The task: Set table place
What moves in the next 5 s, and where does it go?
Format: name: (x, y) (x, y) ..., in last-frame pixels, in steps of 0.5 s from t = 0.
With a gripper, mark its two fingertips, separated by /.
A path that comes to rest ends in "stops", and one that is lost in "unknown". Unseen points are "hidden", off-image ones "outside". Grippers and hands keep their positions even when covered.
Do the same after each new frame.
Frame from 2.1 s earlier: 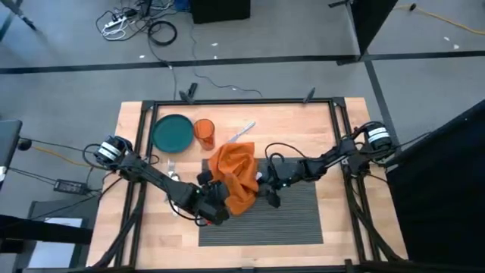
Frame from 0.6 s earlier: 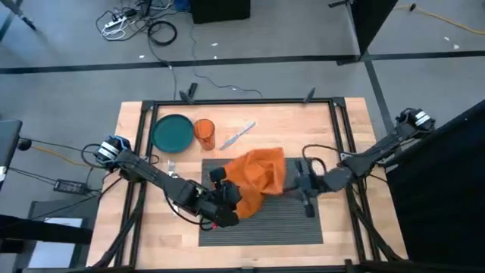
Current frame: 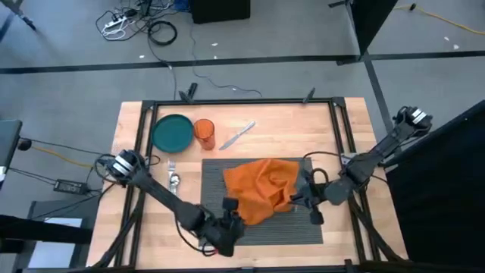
orange cloth napkin: (261, 188) (261, 188) (261, 187) (262, 183) (259, 172) (257, 171) stops
left gripper: (243, 218)/(243, 226) (247, 218)/(247, 223) (248, 212)/(248, 214) (244, 180)/(244, 182) (245, 162)/(245, 167) (244, 165)/(242, 178) (244, 186)/(242, 199) (244, 176)/(243, 190) (245, 175)/(243, 187) (244, 174)/(242, 185) (242, 171)/(241, 180)
right gripper: (288, 200)/(289, 202) (288, 201)/(288, 203) (287, 197)/(288, 199) (290, 173)/(290, 175) (296, 155)/(296, 158) (295, 155)/(295, 162) (289, 166)/(289, 178) (283, 170)/(284, 182) (283, 172)/(284, 184) stops

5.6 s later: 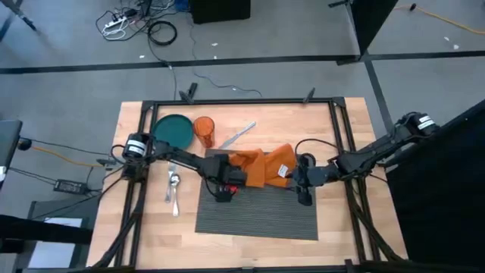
orange cloth napkin: (255, 168) (256, 168) (256, 168) (255, 166) (255, 164) (254, 164) (254, 164) (254, 165) (260, 159) (262, 140) (264, 131)
left gripper: (240, 168)/(239, 174) (241, 174)/(241, 178) (242, 178)/(242, 180) (243, 177)/(243, 179) (243, 177)/(243, 179) (244, 177)/(244, 179) (244, 177)/(244, 180) (241, 183)/(241, 185) (234, 166)/(234, 168) (226, 131)/(226, 133) (224, 125)/(224, 127)
right gripper: (286, 176)/(286, 189) (288, 171)/(288, 183) (286, 167)/(287, 179) (285, 164)/(285, 173) (285, 160)/(286, 166) (285, 155)/(285, 162) (286, 150)/(285, 157) (284, 149)/(284, 152) (296, 133)/(296, 136) (309, 103)/(309, 105) (317, 100)/(317, 102)

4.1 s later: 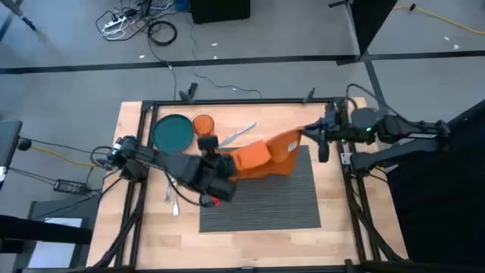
orange cloth napkin: (261, 158) (263, 136) (264, 132) (265, 132) (264, 161) (266, 178) (269, 187) (271, 190) stops
left gripper: (232, 162)/(232, 164) (225, 124)/(225, 126) (224, 128)/(224, 130) (224, 143)/(224, 145) (220, 189)/(220, 191) (219, 217)/(219, 220) (222, 213)/(222, 221) (227, 192)/(225, 203) (221, 183)/(221, 194) (224, 183)/(224, 194) (225, 182)/(224, 193)
right gripper: (299, 130)/(299, 132) (311, 96)/(311, 98) (318, 103)/(318, 105) (324, 120)/(324, 122) (319, 167)/(320, 169) (317, 195)/(317, 198) (318, 197)/(319, 204) (310, 191)/(312, 202) (304, 189)/(306, 200) stops

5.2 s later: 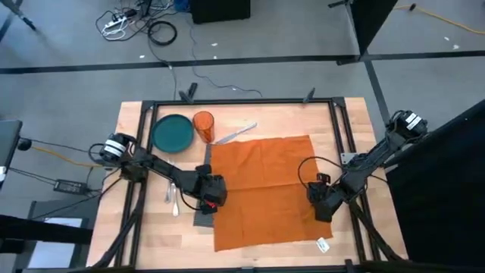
orange cloth napkin: (268, 193) (271, 194) (270, 194) (270, 194) (270, 195) (270, 197) (270, 200) (269, 205) (266, 195) (265, 187) (266, 184)
left gripper: (222, 182)/(222, 193) (229, 187)/(228, 198) (243, 217)/(242, 231) (236, 230)/(233, 243) (231, 239)/(228, 250) (230, 244)/(228, 250) (229, 250)/(227, 252) (226, 253)/(225, 255) (228, 222)/(228, 224) (231, 193)/(233, 194) (231, 179)/(232, 181)
right gripper: (308, 191)/(311, 202) (307, 195)/(311, 207) (305, 218)/(309, 231) (313, 230)/(318, 241) (318, 238)/(322, 247) (319, 241)/(321, 246) (319, 245)/(321, 247) (319, 246)/(319, 249) (313, 222)/(313, 224) (307, 195)/(308, 197) (303, 180)/(304, 183)

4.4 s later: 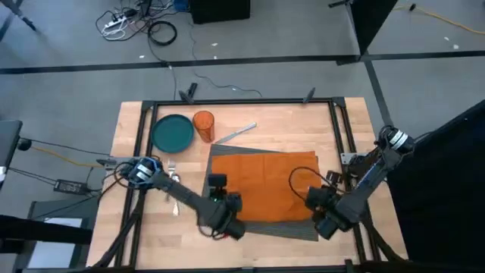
orange cloth napkin: (265, 188) (266, 185) (266, 182) (266, 179) (265, 176) (265, 175) (265, 175) (265, 175) (268, 176) stops
left gripper: (231, 196)/(233, 197) (231, 182)/(232, 183) (231, 168)/(232, 170) (230, 157)/(232, 158) (230, 154)/(231, 156) (230, 154)/(237, 159) (226, 163)/(232, 171) (221, 174)/(224, 185) (226, 173)/(229, 182) (227, 160)/(231, 167) (229, 155)/(232, 163)
right gripper: (308, 198)/(308, 200) (304, 183)/(305, 186) (301, 169)/(301, 171) (297, 157)/(297, 159) (294, 157)/(295, 159) (298, 153)/(299, 162) (297, 163)/(297, 173) (294, 177)/(294, 187) (290, 179)/(290, 189) stops

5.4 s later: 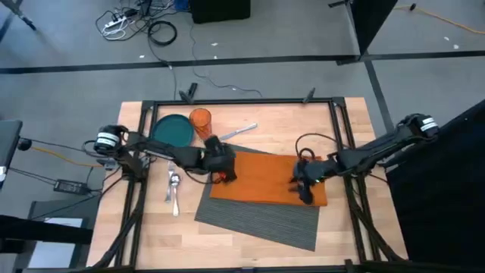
orange cloth napkin: (268, 179) (269, 178) (273, 179) (275, 180) (275, 179) (275, 179) (273, 181) (270, 185) (265, 192) (265, 197) (266, 198)
left gripper: (231, 155)/(234, 163) (226, 175)/(227, 184) (225, 188)/(224, 198) (225, 192)/(225, 202) (226, 192)/(225, 200) (226, 193)/(226, 198) (225, 197)/(224, 200) (221, 198)/(221, 200) (216, 201)/(216, 204) (215, 206)/(216, 208) (216, 206)/(217, 211)
right gripper: (289, 181)/(289, 190) (301, 190)/(301, 201) (310, 196)/(310, 208) (313, 199)/(315, 208) (315, 200)/(316, 207) (317, 201)/(318, 205) (318, 200)/(318, 203) (316, 206)/(316, 208) (312, 216)/(313, 219) (315, 218)/(316, 221) (312, 211)/(312, 218)

